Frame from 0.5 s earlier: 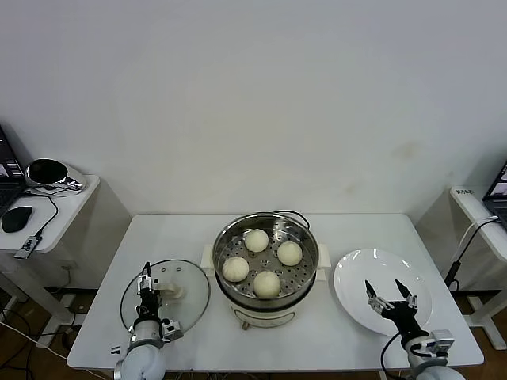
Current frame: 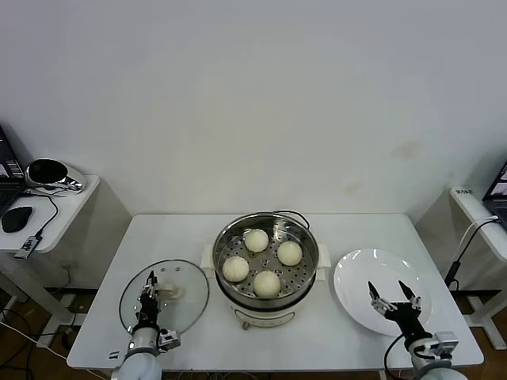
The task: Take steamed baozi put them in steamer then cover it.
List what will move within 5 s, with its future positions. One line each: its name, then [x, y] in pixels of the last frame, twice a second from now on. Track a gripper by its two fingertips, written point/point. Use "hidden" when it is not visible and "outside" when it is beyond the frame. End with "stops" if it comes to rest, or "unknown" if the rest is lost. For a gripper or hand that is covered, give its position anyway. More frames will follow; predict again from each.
glass lid with white handle: [164, 298] [153, 295] [143, 291] [120, 262] [179, 246] [249, 239] [271, 247] [267, 252] stops
robot's left gripper: [153, 269]/[156, 275] [152, 272]/[153, 274] [129, 263]/[130, 264] [103, 231]/[104, 233] [164, 213]/[166, 215] [235, 205]/[236, 207] [262, 212]/[262, 214] [260, 216]/[261, 218] [259, 219]/[260, 221] stops

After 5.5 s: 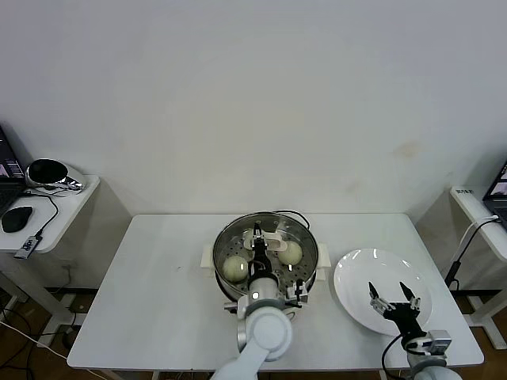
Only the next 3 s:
robot's left gripper: [257, 221]/[258, 225] [261, 218]/[264, 237] [257, 222]/[264, 248] [196, 218]/[222, 241] [153, 267]/[188, 278] [147, 296]/[183, 302] [145, 307]/[182, 312]
robot's right gripper: [399, 281]/[370, 281] [399, 282]/[370, 281] [398, 283]/[369, 283] [387, 287]/[357, 288] [376, 294]/[346, 297] [376, 298]/[345, 302] [384, 295]/[352, 300]

